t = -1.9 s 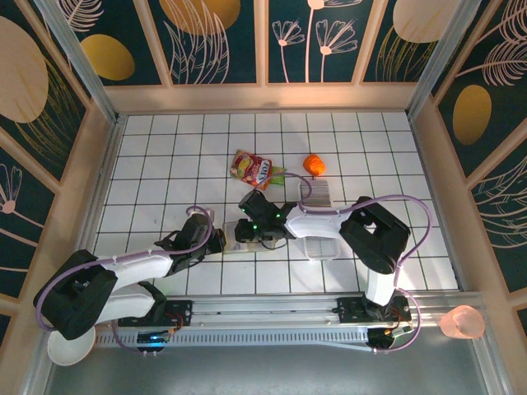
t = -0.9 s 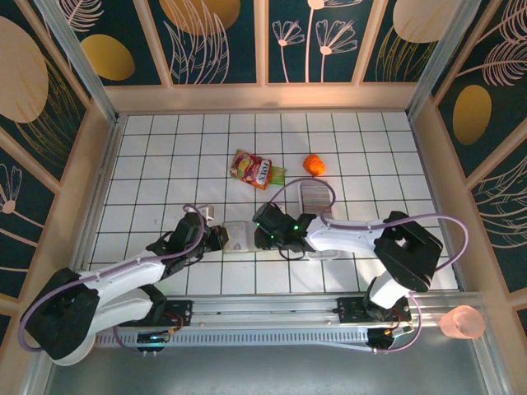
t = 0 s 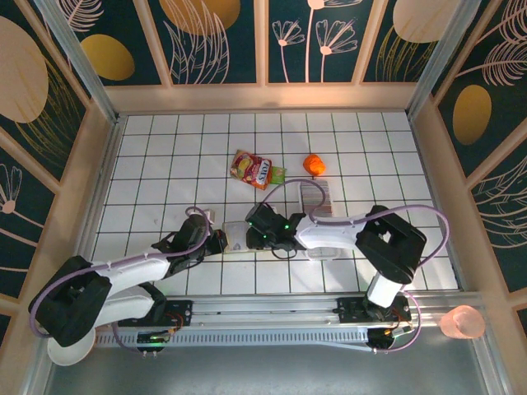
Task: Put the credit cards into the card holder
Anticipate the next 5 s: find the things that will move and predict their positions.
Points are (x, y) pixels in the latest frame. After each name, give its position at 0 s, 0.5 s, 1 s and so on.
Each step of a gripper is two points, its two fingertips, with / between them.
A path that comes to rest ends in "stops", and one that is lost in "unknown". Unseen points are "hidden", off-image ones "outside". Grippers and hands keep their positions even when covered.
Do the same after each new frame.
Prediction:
robot's left gripper: (225, 238)/(225, 238) (223, 236)/(223, 236) (211, 227)/(211, 227) (202, 230)/(202, 230) (203, 232)/(203, 232) (210, 234)/(213, 233) stops
robot's right gripper: (252, 240)/(263, 240) (242, 238)/(253, 238) (230, 239)/(240, 240) (213, 232)/(223, 232) (221, 222)/(233, 222) (252, 239)/(267, 240) (249, 240)/(263, 241) (239, 238)/(254, 239) (236, 236)/(251, 238) (226, 233)/(251, 236) (248, 234)/(263, 235)

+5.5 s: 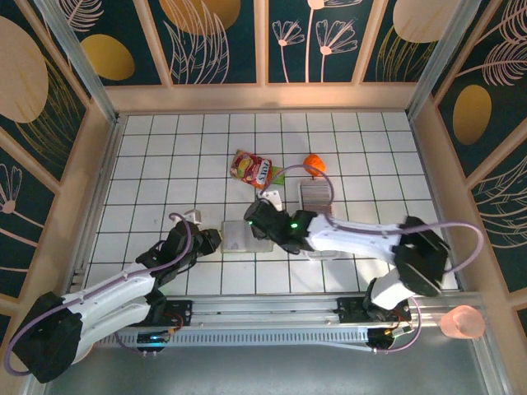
robot's right gripper: (258, 222)/(273, 219) (291, 211)/(301, 185) (325, 237)/(321, 212) (320, 237)/(313, 214) (318, 235)/(312, 213) (319, 234)/(314, 221) (318, 229)/(316, 223) (318, 228)/(317, 224) (319, 228)/(319, 226) (319, 228)/(319, 228) (310, 218)/(310, 218)

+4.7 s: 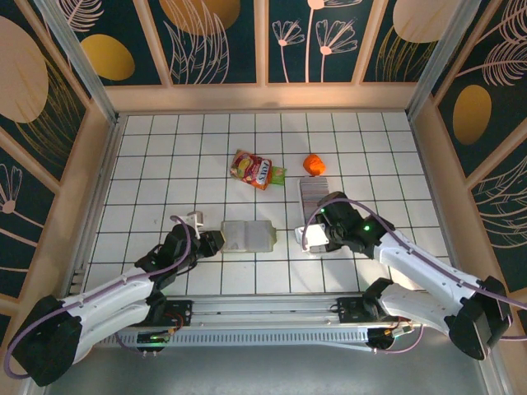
white credit card: hidden hidden (279, 222) (267, 229) (255, 232) (249, 234) (245, 235) (242, 235) stops
robot's right gripper: (319, 228)/(319, 228) (298, 199)/(298, 199) (283, 220)/(283, 220) (266, 226)/(266, 226) (258, 228)/(258, 228) (254, 230)/(254, 230) (250, 232)/(250, 232) (248, 234)/(248, 234) (246, 232)/(246, 232) (244, 233)/(244, 233) (242, 232)/(249, 234)

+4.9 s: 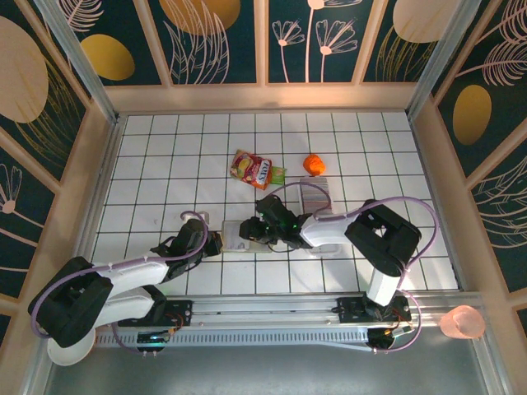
robot's left gripper: (219, 239)/(219, 239) (220, 240)/(220, 240) (220, 238)/(220, 238) (220, 238)/(220, 238) (219, 237)/(219, 237) (213, 232)/(213, 232) (205, 229)/(205, 229) (210, 229)/(210, 229) (221, 235)/(221, 235) (221, 234)/(221, 234) (217, 232)/(217, 232)
robot's right gripper: (242, 233)/(249, 234) (236, 232)/(243, 233) (238, 235)/(248, 235) (232, 236)/(243, 236) (234, 236)/(247, 236) (228, 238)/(242, 237) (230, 235)/(246, 234) (238, 231)/(251, 230) (253, 238)/(265, 238) (250, 239)/(264, 240) (243, 239)/(258, 239)

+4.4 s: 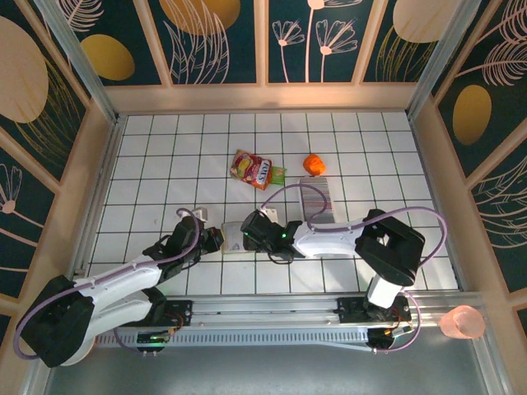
robot's left gripper: (221, 234)/(221, 234) (218, 233)/(218, 233) (214, 230)/(214, 230) (206, 227)/(206, 227) (198, 226)/(198, 226) (189, 229)/(191, 227) (192, 227)/(195, 225) (213, 225)/(218, 223) stops
robot's right gripper: (250, 239)/(264, 239) (245, 239)/(259, 240) (237, 238)/(251, 239) (227, 239)/(241, 239) (219, 237)/(232, 237) (202, 230)/(215, 230) (207, 198)/(220, 196) (250, 208)/(259, 190) (292, 220)/(291, 199) (318, 231)/(313, 208) (318, 230)/(312, 208)

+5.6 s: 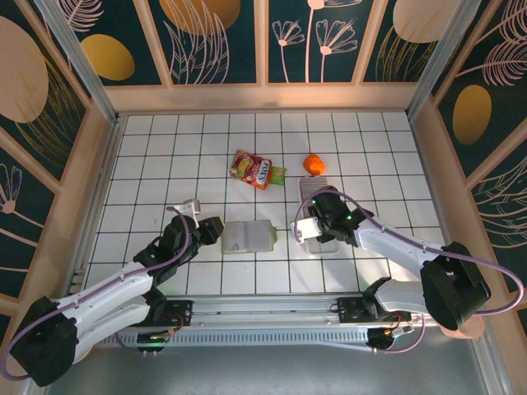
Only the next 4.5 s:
white credit card: hidden hidden hidden hidden hidden hidden (290, 207) (270, 212) (260, 216) (258, 223)
robot's right gripper: (318, 228)/(313, 213) (318, 226)/(316, 218) (318, 224)/(317, 220) (318, 225)/(318, 225) (319, 229)/(319, 229) (310, 220)/(310, 220) (287, 196)/(287, 196) (271, 209)/(271, 209) (265, 212)/(265, 212) (262, 221)/(262, 221)

